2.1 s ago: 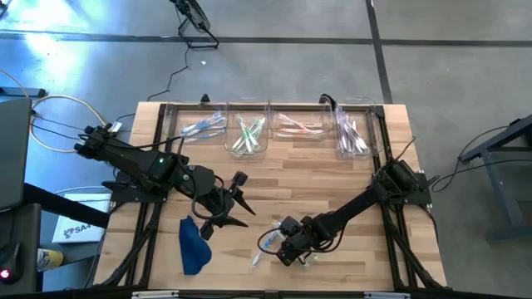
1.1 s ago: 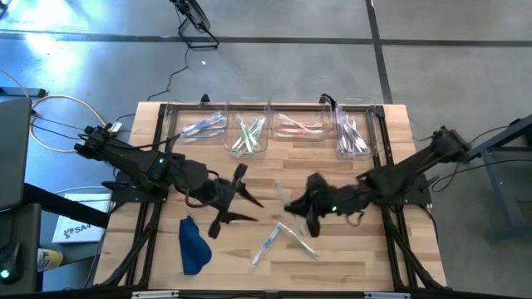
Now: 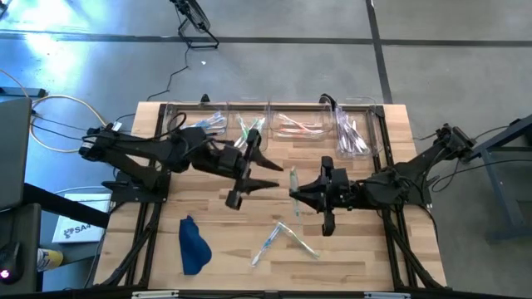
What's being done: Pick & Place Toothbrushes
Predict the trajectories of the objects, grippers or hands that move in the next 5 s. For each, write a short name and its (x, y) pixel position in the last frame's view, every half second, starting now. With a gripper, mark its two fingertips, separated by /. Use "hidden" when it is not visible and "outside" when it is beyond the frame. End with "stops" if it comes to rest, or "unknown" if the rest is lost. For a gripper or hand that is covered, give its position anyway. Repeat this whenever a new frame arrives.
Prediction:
wrapped green toothbrush: (295, 193) (293, 189) (293, 188) (294, 187) (292, 180) (286, 163) (278, 143) (263, 113) (252, 108) (251, 119) (249, 129)
robot's left gripper: (284, 172)/(280, 185) (294, 176)/(291, 190) (297, 177)/(294, 190) (299, 184)/(298, 186) (299, 186)/(299, 187) (292, 179)/(291, 181) (285, 137)/(285, 139) (268, 106)/(269, 107) (258, 103)/(258, 103) (253, 118)/(254, 119) (253, 123)/(254, 124)
robot's right gripper: (292, 192)/(292, 191) (290, 188)/(290, 187) (290, 188)/(290, 187) (289, 185)/(290, 184) (289, 189)/(290, 181) (309, 183)/(312, 162) (323, 190)/(324, 179) (315, 190)/(315, 190) (309, 187)/(309, 186) stops

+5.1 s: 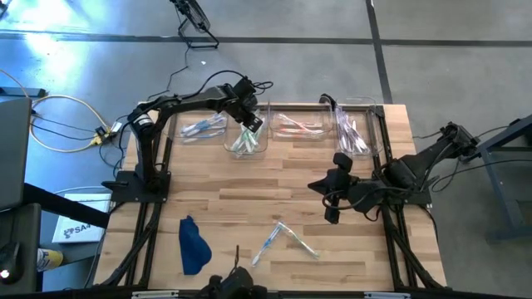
robot's left gripper: (252, 123)/(253, 124) (253, 121)/(255, 123) (258, 116)/(262, 120) (261, 113)/(264, 119) (270, 123)/(272, 133) (271, 179)/(268, 191) (269, 189)/(265, 201) (269, 196)/(264, 207) stops
robot's right gripper: (309, 186)/(309, 186) (308, 182)/(308, 182) (308, 182)/(308, 182) (308, 183)/(308, 183) (308, 185)/(308, 185) (308, 191)/(308, 191) (304, 200)/(304, 200) (298, 214)/(298, 214) (300, 223)/(300, 223) (301, 227)/(301, 226) (299, 234)/(302, 227)

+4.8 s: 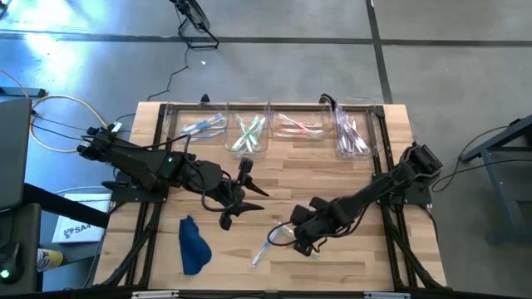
wrapped green toothbrush: (298, 240) (298, 240) (298, 240) (298, 240) (298, 240) (302, 239) (298, 214) (299, 183) (301, 171) (299, 169) (295, 174)
robot's left gripper: (269, 196)/(265, 208) (269, 196)/(265, 207) (269, 196)/(265, 207) (269, 196)/(265, 207) (269, 196)/(265, 207) (269, 196)/(265, 208) (269, 196)/(264, 208) (270, 196)/(265, 208) (274, 189)/(271, 201) (281, 150)/(283, 162) (283, 147)/(285, 159)
robot's right gripper: (299, 230)/(301, 227) (296, 234)/(301, 225) (297, 239)/(302, 231) (299, 244)/(303, 236) (302, 239)/(302, 239) (306, 239)/(306, 238) (301, 220)/(301, 220) (302, 188)/(302, 188) (303, 174)/(303, 173) (299, 169)/(299, 169) (297, 176)/(297, 176)

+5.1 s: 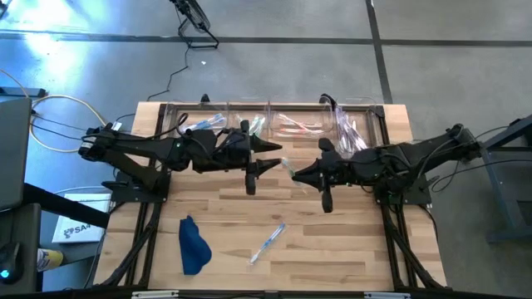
wrapped green toothbrush: (294, 175) (291, 175) (290, 175) (289, 176) (288, 177) (288, 179) (287, 175) (287, 154) (267, 125) (255, 115) (252, 122)
robot's left gripper: (283, 147)/(285, 159) (285, 163)/(284, 176) (296, 165)/(294, 179) (295, 167)/(295, 174) (295, 170)/(295, 171) (295, 172)/(295, 173) (294, 167)/(294, 167) (294, 148)/(294, 148) (280, 114)/(280, 114) (249, 94)/(250, 94) (255, 109)/(255, 109)
robot's right gripper: (294, 177)/(294, 177) (291, 176)/(291, 175) (290, 176)/(290, 176) (291, 177)/(291, 177) (291, 179)/(291, 178) (296, 182)/(296, 167) (318, 184)/(317, 168) (320, 183)/(320, 178) (312, 184)/(312, 184) (305, 175)/(305, 175) (305, 176)/(305, 175)

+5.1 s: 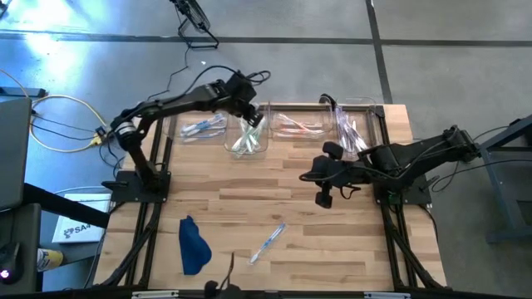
wrapped green toothbrush: (252, 123) (251, 129) (250, 134) (250, 135) (250, 135) hidden (250, 135) stops
robot's left gripper: (254, 112)/(254, 112) (254, 119)/(256, 120) (250, 117)/(257, 122) (255, 116)/(261, 122) (262, 122)/(266, 131) (274, 154)/(273, 167) (277, 200)/(272, 215) (276, 209)/(273, 225) (280, 208)/(278, 223) (280, 206)/(279, 221) (274, 216)/(275, 229)
robot's right gripper: (305, 176)/(305, 176) (306, 177)/(306, 177) (307, 177)/(307, 177) (307, 177)/(307, 177) (307, 178)/(307, 177) (307, 177)/(307, 177) (307, 186)/(307, 186) stops

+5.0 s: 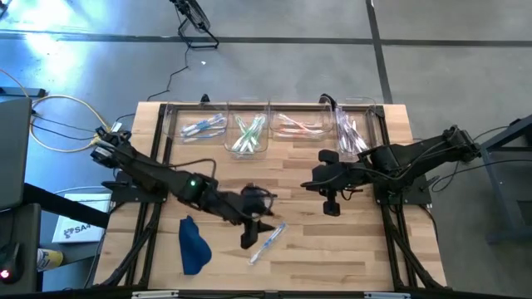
robot's left gripper: (274, 214)/(275, 227) (265, 232)/(269, 243) (258, 238)/(264, 247) (258, 240)/(265, 249) (258, 245)/(264, 254) (253, 244)/(258, 251) (255, 246)/(255, 246) (256, 248)/(256, 249) (258, 246)/(259, 246) (261, 230)/(261, 230) (258, 205)/(258, 205)

